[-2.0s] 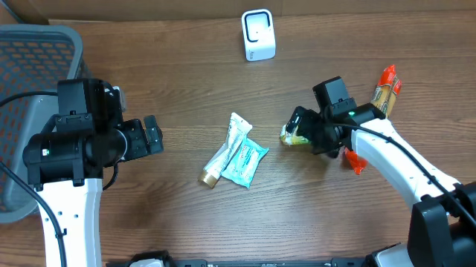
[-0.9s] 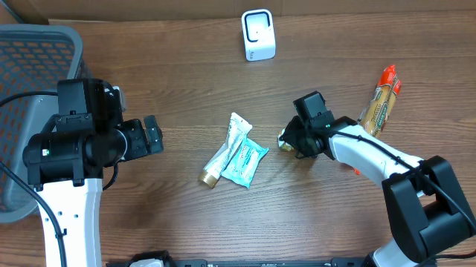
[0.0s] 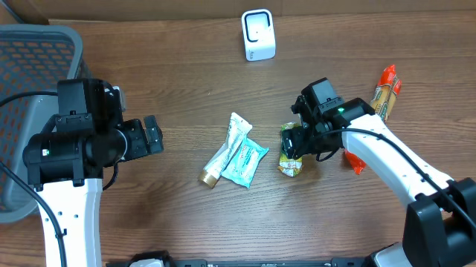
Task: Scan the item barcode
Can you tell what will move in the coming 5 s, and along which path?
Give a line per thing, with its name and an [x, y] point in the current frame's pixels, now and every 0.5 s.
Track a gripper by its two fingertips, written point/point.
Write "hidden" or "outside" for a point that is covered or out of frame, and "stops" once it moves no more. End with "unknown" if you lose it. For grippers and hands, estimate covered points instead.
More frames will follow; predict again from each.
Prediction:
green snack pouch: [290, 150] [291, 149] [290, 152] [282, 148] [282, 148] [284, 158] [285, 161] hidden hidden hidden [277, 159]
robot's right gripper: [283, 150]/[311, 145] [284, 158]/[308, 156] [294, 163]/[298, 163] [279, 163]/[280, 163] [283, 154]/[286, 152] [286, 172]/[302, 169] [273, 170]/[305, 153] [278, 173]/[309, 157] [283, 177]/[309, 161] [290, 172]/[301, 165] [286, 170]/[287, 169]

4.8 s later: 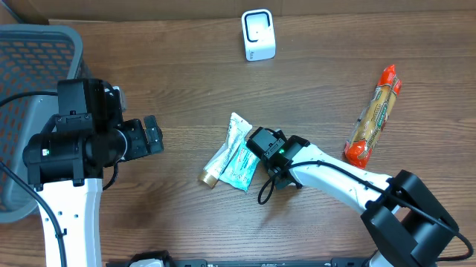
green snack pouch: hidden [277, 156] [278, 138] [278, 108] [278, 37] [277, 11] [276, 15] [277, 18] [287, 14] [304, 52] [344, 108]
robot's right gripper: [290, 170]/[294, 168] [281, 165]/[281, 165] [282, 155]/[282, 155] [280, 118]/[280, 117] [283, 37]/[283, 36] [282, 16]/[282, 16] [283, 31]/[283, 30] [285, 27]/[285, 26] [288, 28]/[288, 27] [316, 80]/[316, 79] [350, 119]/[350, 119]

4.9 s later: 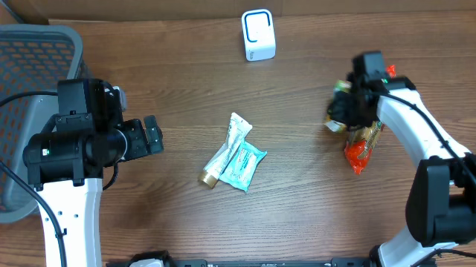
green snack pouch: [339, 106] [363, 113] [373, 116] stops
teal wipes packet: [242, 166] [242, 166] [242, 166] [242, 166] [242, 166] [241, 164] [261, 167] [290, 165] [314, 154] [285, 177] [290, 179]
spaghetti pack with orange ends: [373, 119] [391, 123] [398, 125] stops
robot's right gripper: [339, 116]/[340, 116] [366, 123]/[381, 135] [345, 107]/[375, 123] [264, 151]/[290, 156] [242, 170]/[257, 175] [240, 173]/[251, 177] [246, 177]/[247, 177] [313, 164]/[314, 164] [332, 167]/[333, 166] [284, 200]/[306, 179] [262, 188]/[291, 168]

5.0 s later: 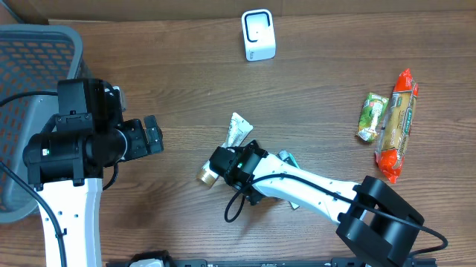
teal wipes packet: [290, 179] [288, 179] [284, 178] [277, 186] [254, 181] [248, 177] [247, 182] [242, 185] stops
robot's right gripper: [262, 188]/[291, 168] [272, 188]/[293, 172] [280, 177]/[293, 169] [284, 175]/[286, 174] [229, 159]/[230, 159] [246, 168]/[248, 168] [249, 166]/[268, 169] [272, 165]/[304, 162] [211, 182]/[242, 164] [228, 178]/[247, 174] [218, 171]/[255, 165]

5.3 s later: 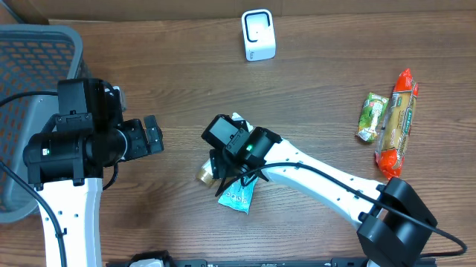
teal wipes packet: [240, 188] [243, 190] [234, 188] [216, 180] [242, 185] [258, 188] [262, 187] stops
robot's right gripper: [219, 166]/[245, 163] [237, 181]/[254, 180] [251, 184]/[252, 184] [208, 166]/[208, 166] [248, 179]/[248, 179] [274, 178]/[282, 181] [285, 166]/[296, 167] [286, 159]/[298, 158] [286, 159]/[299, 158] [276, 165]/[291, 163] [262, 184]/[278, 176]

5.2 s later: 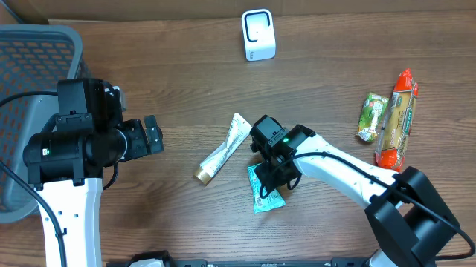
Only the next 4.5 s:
teal wipes packet: [264, 187] [269, 182] [282, 170] [293, 173] [293, 173] [292, 175] [291, 174] [288, 170] [285, 166] [283, 164]
robot's right gripper: [264, 184]/[279, 176] [267, 174]/[281, 167] [286, 164]/[305, 165] [290, 161]/[298, 161] [293, 179]/[293, 179] [290, 184]/[290, 184] [272, 188]/[288, 183] [256, 133]/[275, 131] [309, 136]/[331, 136] [299, 148]/[314, 146]

